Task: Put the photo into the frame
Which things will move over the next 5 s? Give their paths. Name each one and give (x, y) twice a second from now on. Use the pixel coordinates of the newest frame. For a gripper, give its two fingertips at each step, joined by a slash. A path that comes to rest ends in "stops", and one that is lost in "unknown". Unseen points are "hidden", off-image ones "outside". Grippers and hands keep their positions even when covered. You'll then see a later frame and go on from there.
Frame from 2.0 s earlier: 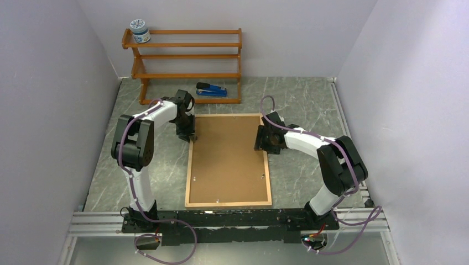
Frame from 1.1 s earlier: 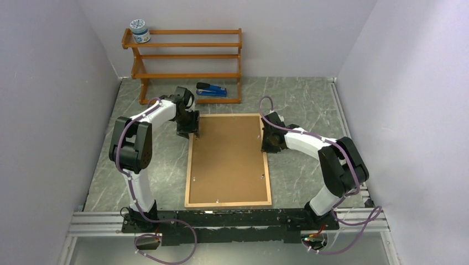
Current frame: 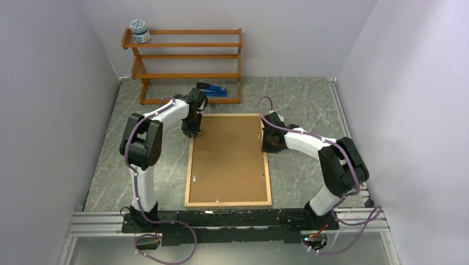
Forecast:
robot's left gripper: (191, 137)/(194, 138) (186, 133)/(196, 133) (181, 150)/(191, 148) (186, 170)/(189, 169) (186, 180)/(188, 180) (188, 180)/(188, 180) (185, 170)/(190, 168) (180, 166)/(193, 161) (186, 165)/(198, 159) stops
robot's right gripper: (264, 150)/(267, 151) (262, 147)/(276, 149) (238, 143)/(248, 147) (204, 176)/(208, 177) (192, 177)/(194, 178) (191, 177)/(193, 178) (206, 151)/(212, 154) (259, 159)/(274, 165) (264, 172)/(276, 177) (264, 175)/(272, 178) (265, 176)/(270, 177)

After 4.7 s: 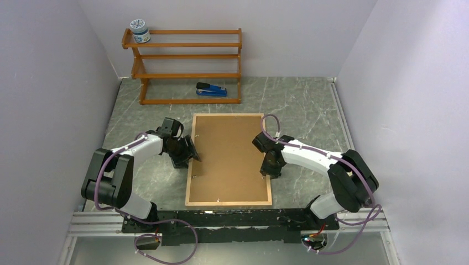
robot's left gripper: (189, 166)/(200, 160) (189, 167)/(201, 160) (189, 167)/(201, 159) (189, 167)/(201, 159) (189, 167)/(201, 159) (189, 167)/(201, 160) (189, 167)/(201, 160) (188, 167)/(201, 159) (183, 155)/(198, 146) stops
robot's right gripper: (266, 175)/(270, 177) (265, 175)/(270, 177) (264, 176)/(270, 177) (262, 173)/(265, 174) (261, 174)/(274, 176) (261, 175)/(271, 179) (266, 177)/(270, 178) (263, 161)/(275, 167) (264, 138)/(276, 143) (259, 135)/(269, 139) (262, 137)/(267, 139)

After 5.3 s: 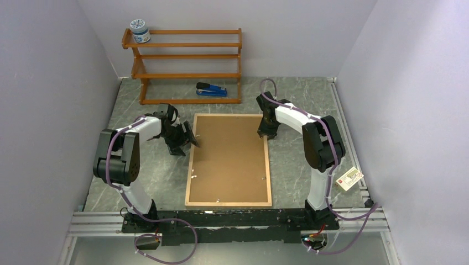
robot's right gripper: (262, 137)/(267, 139) (261, 135)/(267, 137) (261, 135)/(270, 136) (265, 134)/(265, 134) (261, 133)/(269, 134) (268, 131)/(278, 134) (269, 135)/(274, 136) stops

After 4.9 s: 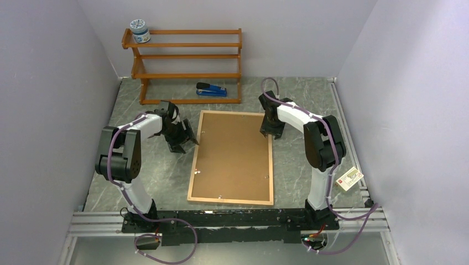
robot's left gripper: (185, 152)/(198, 144) (189, 152)/(201, 144) (192, 153)/(203, 145) (195, 153)/(205, 145) (196, 153)/(205, 145) (196, 153)/(206, 145) (196, 153)/(206, 145) (198, 153)/(205, 147) (200, 154)/(208, 148) stops

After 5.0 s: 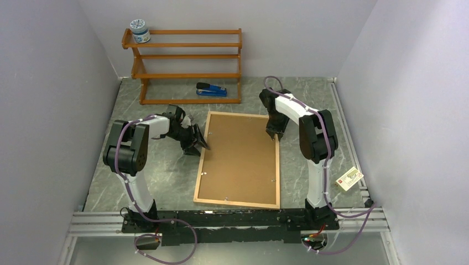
robot's left gripper: (201, 155)/(209, 149) (201, 155)/(209, 149) (201, 155)/(209, 149) (201, 155)/(209, 149) (201, 155)/(209, 149) (201, 155)/(210, 149) (196, 154)/(206, 148) (197, 154)/(206, 148) (196, 151)/(206, 145) (182, 140)/(195, 134) (160, 148)/(174, 139)
robot's right gripper: (274, 139)/(280, 141) (274, 139)/(279, 140) (275, 139)/(280, 141) (275, 138)/(280, 141) (278, 139)/(279, 139) (273, 136)/(284, 140) (269, 134)/(283, 139) (275, 138)/(279, 140) (272, 135)/(283, 139) (257, 126)/(269, 129) (198, 144)/(210, 143)

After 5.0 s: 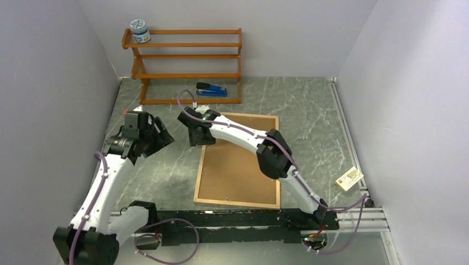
wooden picture frame: (240, 160) (240, 160) (240, 160) (238, 157) (231, 154) (230, 153) (227, 149) (213, 135) (208, 129) (205, 124) (214, 125)
robot's left gripper: (159, 148)/(173, 140) (160, 162)/(173, 151) (167, 169)/(180, 158) (182, 168)/(195, 158) (193, 166)/(201, 159) (194, 167)/(199, 163) (194, 160)/(196, 159) (182, 133)/(185, 132) (178, 116)/(182, 116) (187, 118)/(190, 119) (197, 118)/(201, 120)
robot's right gripper: (197, 145)/(209, 144) (202, 150)/(209, 149) (205, 149)/(205, 149) (202, 143)/(203, 143) (197, 135)/(198, 135) (196, 135)/(197, 135) (193, 128)/(207, 133) (237, 83)/(252, 94) (231, 88)/(246, 101) (219, 78)/(233, 92) (219, 86)/(233, 99)

